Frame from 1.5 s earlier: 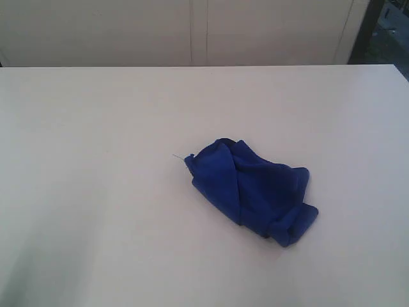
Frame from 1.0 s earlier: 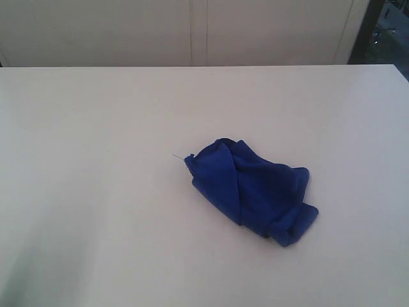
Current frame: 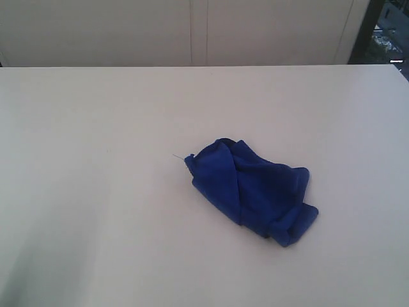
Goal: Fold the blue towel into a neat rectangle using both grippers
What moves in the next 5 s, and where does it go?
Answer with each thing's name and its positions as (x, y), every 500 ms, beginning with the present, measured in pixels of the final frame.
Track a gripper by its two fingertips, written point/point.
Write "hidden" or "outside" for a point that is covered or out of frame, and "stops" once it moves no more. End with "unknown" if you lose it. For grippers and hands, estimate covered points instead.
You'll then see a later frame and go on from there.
robot's right gripper: outside outside (362, 144)/(362, 144) (294, 162)/(312, 169) (280, 174)/(296, 182) (283, 177)/(287, 179) (286, 146)/(287, 146) (282, 161)/(283, 161) (297, 164)/(298, 164) (296, 171)/(297, 171) (296, 170)/(297, 170)

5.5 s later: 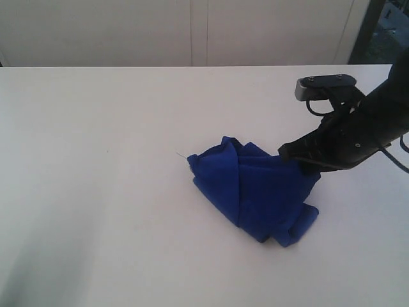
robot's left gripper: outside outside outside outside outside outside outside (123, 144)/(125, 144) (200, 147)/(202, 147) (178, 153)/(207, 154) (173, 165)/(202, 166)

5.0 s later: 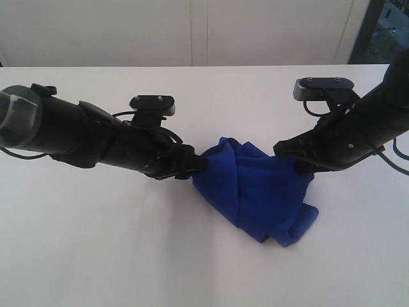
blue towel: (255, 188) (255, 188) (256, 186) (259, 178) (245, 172) (209, 192) (213, 226) (208, 268) (210, 258) (208, 226) (208, 202)
robot's left gripper: (173, 165)/(202, 166) (192, 166)/(202, 165) (204, 156)/(207, 156) (201, 139)/(203, 140) (152, 111)/(155, 111) (78, 99)/(81, 101) outside outside outside (22, 154)/(26, 154) (58, 121)/(61, 121)
robot's right gripper: (298, 170)/(298, 170) (298, 170)/(298, 170) (298, 170)/(298, 170) (308, 153)/(309, 153) (328, 144)/(328, 144) (364, 133)/(365, 133) outside outside outside (380, 141)/(380, 141) (362, 130)/(363, 130)

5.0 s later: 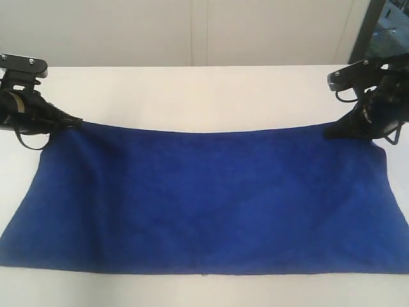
blue towel: (208, 202) (207, 196) (205, 190) stops
robot's left gripper: (58, 121)/(61, 121) (57, 121)/(60, 121) (60, 124)/(63, 124) (49, 123)/(74, 125) (38, 111)/(55, 112) (43, 128)/(45, 128) (43, 129)/(45, 129) (42, 129)/(44, 129) (60, 146)/(63, 146) (59, 153)/(61, 153) (55, 156)/(57, 156)
robot's right gripper: (362, 130)/(363, 130) (350, 125)/(351, 125) (346, 122)/(351, 120) (347, 124)/(370, 114) (368, 119)/(370, 118) (347, 127)/(347, 127) (346, 119)/(346, 119) (354, 123)/(354, 123) (361, 102)/(361, 102) (361, 106)/(361, 106) (361, 106)/(361, 106)

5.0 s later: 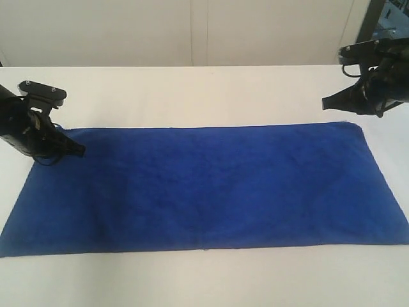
robot's left gripper: (55, 156)/(57, 156) (37, 136)/(39, 136) (17, 136)/(20, 136) outside outside stops
robot's right gripper: (361, 106)/(361, 106) (374, 97)/(374, 97) (401, 128)/(401, 128) (401, 140)/(401, 140) (381, 141)/(381, 141) (380, 135)/(380, 135) (381, 131)/(382, 131) (385, 127)/(385, 127) (370, 151)/(370, 151) (368, 159)/(385, 159) (354, 168)/(380, 168)

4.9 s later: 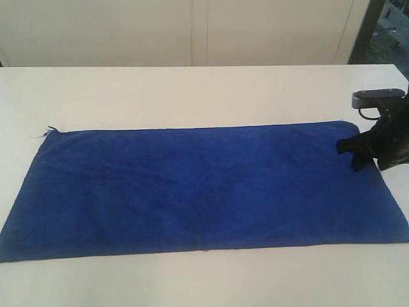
blue towel: (201, 190) (210, 190) (236, 189) (269, 187) (260, 181) (244, 174) (214, 182) (185, 191) stops
robot's right gripper: (354, 168)/(380, 168) (364, 170)/(370, 170) (405, 172)/(406, 172) outside outside (369, 54)/(370, 54) (138, 109)/(139, 109) (100, 165)/(121, 154) (103, 146)/(125, 134) (155, 132)/(167, 126) (192, 128)/(201, 123)

